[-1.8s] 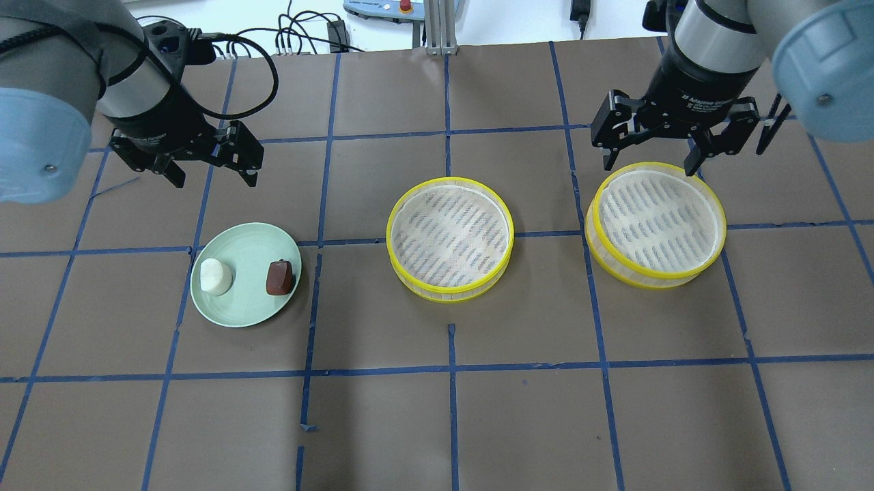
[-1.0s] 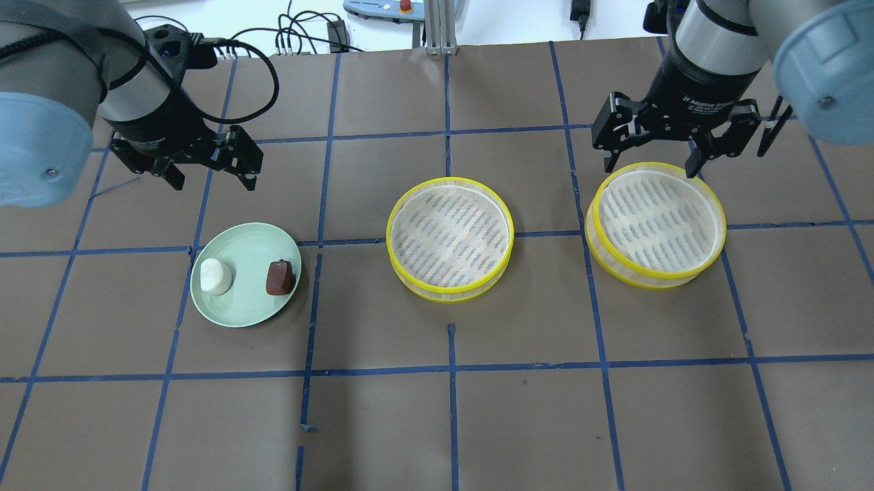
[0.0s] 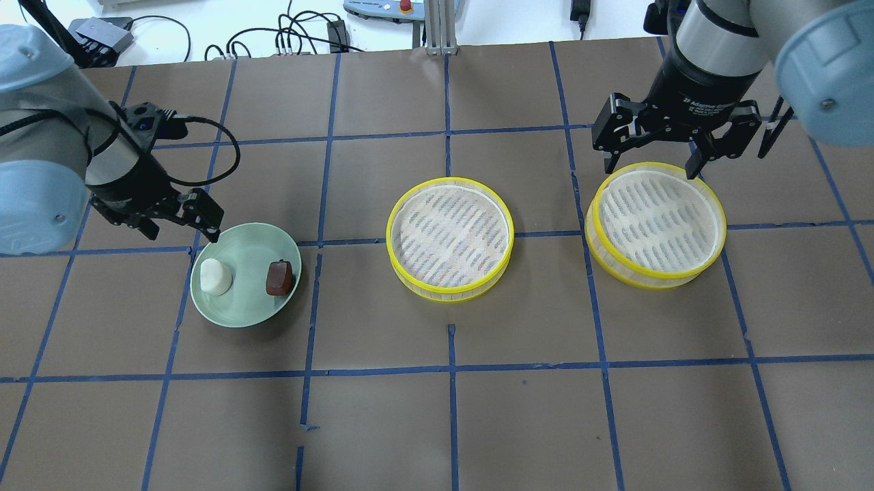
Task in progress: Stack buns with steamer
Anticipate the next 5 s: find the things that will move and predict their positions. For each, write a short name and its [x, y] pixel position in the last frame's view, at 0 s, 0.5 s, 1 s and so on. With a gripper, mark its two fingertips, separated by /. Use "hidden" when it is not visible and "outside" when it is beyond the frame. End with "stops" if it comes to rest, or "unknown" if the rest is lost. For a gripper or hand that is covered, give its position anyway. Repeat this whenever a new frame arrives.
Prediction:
white bun: [214, 276] [214, 276] [214, 276] [217, 276] [222, 271] [223, 264] [227, 253] [235, 236] [240, 241] [251, 235] [311, 209]
robot's left gripper: [163, 234]/[219, 237] [163, 268]/[210, 267] [184, 289]/[226, 286] [197, 288]/[230, 285] [212, 280]/[225, 278] [217, 274]/[220, 274] [226, 249]/[228, 248] [232, 237]/[234, 237] [235, 247]/[238, 247] [242, 241]/[245, 241] [328, 197]/[330, 196]
robot's right gripper: [611, 167]/[685, 172] [611, 168]/[685, 173] [611, 170]/[685, 175] [611, 170]/[685, 176] [611, 170]/[685, 176] [610, 170]/[684, 175] [608, 164]/[683, 169] [603, 172]/[675, 175] [651, 178]/[712, 173] [702, 190]/[753, 181] [693, 209]/[731, 200]

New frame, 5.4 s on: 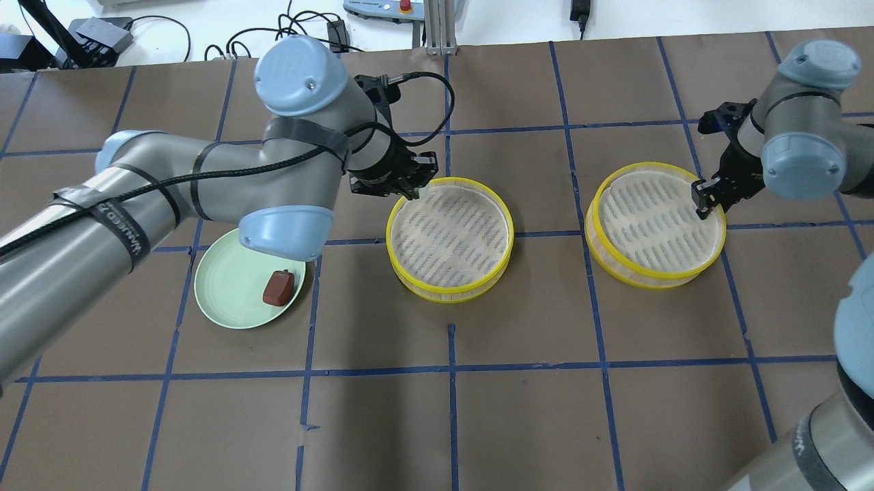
white bun: [414, 192] [435, 212] [411, 247] [411, 247] [411, 247] hidden hidden hidden hidden hidden hidden
yellow-rimmed steamer tray: [655, 225] [671, 214] [676, 200] [609, 191] [492, 204] [448, 217] stops
robot's left gripper: [415, 193]/[418, 193] [435, 206]/[457, 200] [398, 196]/[450, 187] [281, 178]/[335, 179] [159, 176]/[226, 175] [150, 185]/[221, 182] [165, 186]/[233, 181] [166, 188]/[234, 183] [166, 189]/[234, 184] [171, 203]/[237, 198] [200, 235]/[259, 230]
robot's right gripper: [700, 212]/[725, 207] [728, 193]/[732, 192] [734, 182]/[738, 181] [669, 171]/[673, 169] [548, 188]/[552, 187] [511, 206]/[516, 206] [511, 209]/[516, 208] [514, 212]/[518, 212] [512, 216]/[520, 214] [500, 195]/[543, 189] [558, 149]/[624, 145]

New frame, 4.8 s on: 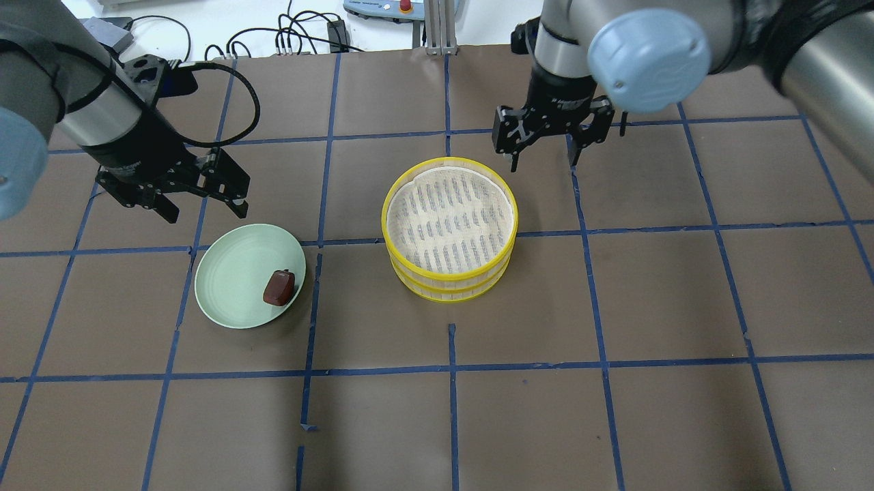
brown bun: [279, 288] [279, 288] [279, 288] [279, 288] [282, 288] [272, 243] [302, 196] [394, 188] [436, 196] [431, 202] [429, 205]
robot's left gripper: [187, 224]/[249, 219] [227, 255]/[280, 251] [251, 277]/[298, 273] [261, 290]/[299, 287] [272, 294]/[292, 292] [267, 258]/[270, 257] [298, 187]/[301, 186] [418, 189]/[422, 188] [433, 199]/[460, 188] [390, 175]/[445, 162] [242, 137]/[305, 132]
robot's right gripper: [532, 157]/[591, 152] [583, 150]/[660, 146] [585, 135]/[663, 131] [613, 134]/[694, 124] [619, 135]/[700, 124] [619, 135]/[700, 125] [619, 137]/[700, 126] [619, 138]/[700, 127] [617, 138]/[698, 127] [599, 138]/[678, 132] [599, 139]/[678, 132]

